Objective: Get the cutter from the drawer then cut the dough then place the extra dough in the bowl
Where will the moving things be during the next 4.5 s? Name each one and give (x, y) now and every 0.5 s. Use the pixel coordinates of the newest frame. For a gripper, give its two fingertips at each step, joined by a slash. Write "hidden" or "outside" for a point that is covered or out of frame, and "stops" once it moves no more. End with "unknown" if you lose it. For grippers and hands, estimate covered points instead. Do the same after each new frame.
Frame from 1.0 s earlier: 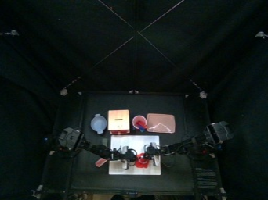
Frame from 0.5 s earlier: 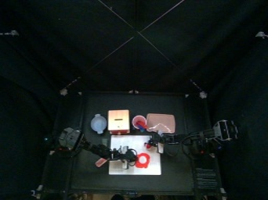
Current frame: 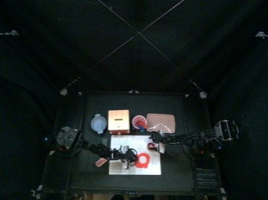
red dough ring: (142, 160) (142, 160) (142, 160) (142, 160) (142, 160) (140, 159) (129, 152) (119, 144) (110, 135) (100, 126)
left gripper: (138, 160)/(138, 157) (143, 159)/(142, 152) (144, 159)/(143, 154) (145, 160)/(145, 155) (144, 160)/(145, 156) (141, 156)/(141, 154) (131, 149)/(131, 147) (121, 141)/(121, 140) (110, 133)/(110, 132) (99, 126)/(99, 124)
right gripper: (148, 149)/(149, 138) (150, 147)/(151, 137) (151, 148)/(152, 137) (152, 148)/(152, 137) (153, 148)/(153, 137) (153, 148)/(153, 137) (153, 147)/(153, 136) (153, 146)/(154, 135) stops

